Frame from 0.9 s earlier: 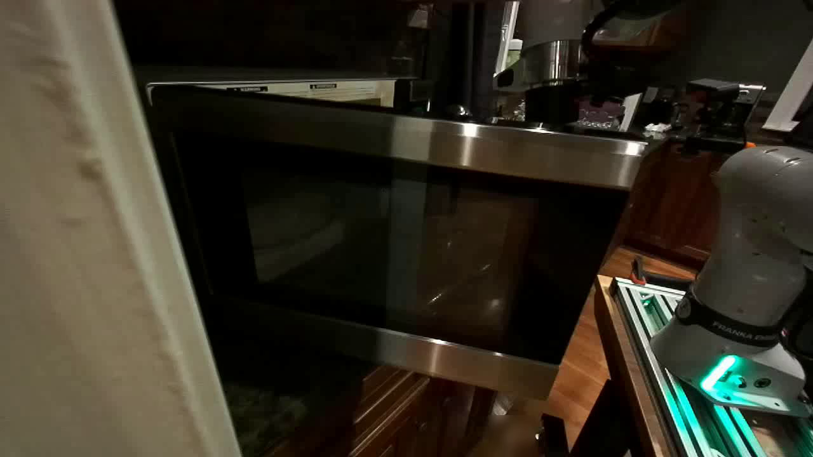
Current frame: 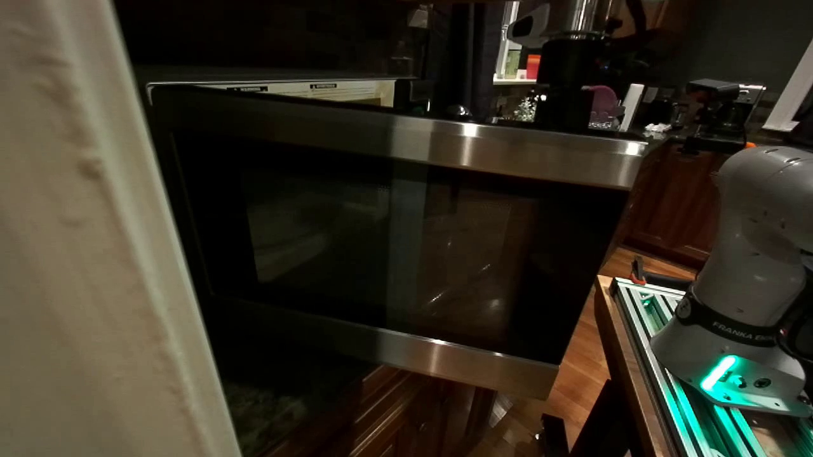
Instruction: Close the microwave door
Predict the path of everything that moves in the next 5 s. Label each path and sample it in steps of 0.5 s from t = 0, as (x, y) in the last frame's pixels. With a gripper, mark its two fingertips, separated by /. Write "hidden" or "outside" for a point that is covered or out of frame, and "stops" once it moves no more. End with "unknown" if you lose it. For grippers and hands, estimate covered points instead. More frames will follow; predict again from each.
stainless steel microwave door: (381, 234) (381, 234) (381, 234) (381, 234) (381, 234) (381, 234) (381, 234) (381, 232) (376, 222) (366, 208) (352, 197)
black robot gripper: (531, 168)/(575, 163) (547, 69)/(610, 74) (563, 22)/(641, 29) outside outside outside (517, 100)/(631, 155) (509, 105)/(616, 158) (484, 80)/(575, 134) (470, 60)/(532, 111) (470, 47)/(505, 94)

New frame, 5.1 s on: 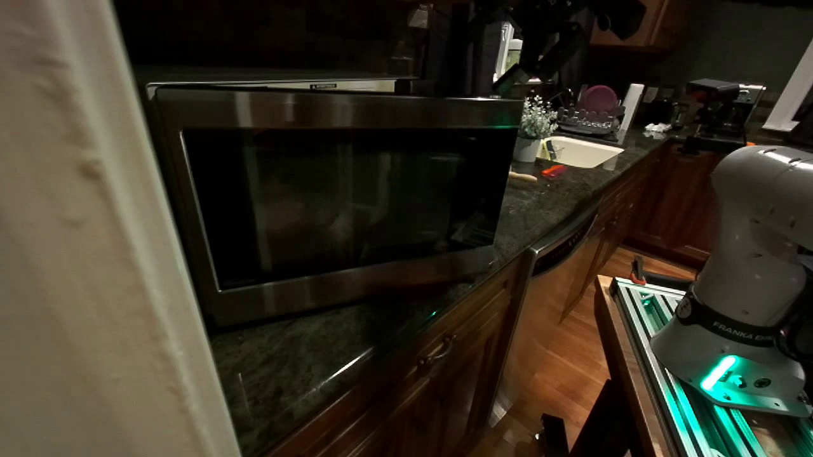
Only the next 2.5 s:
stainless steel microwave door: (348, 194) (331, 190) (318, 186) stops
black robot gripper: (470, 43)/(498, 90) (492, 54)/(521, 89) (493, 81)/(507, 94) (467, 96)/(476, 96) (459, 96)/(465, 104) (436, 117)/(442, 127)

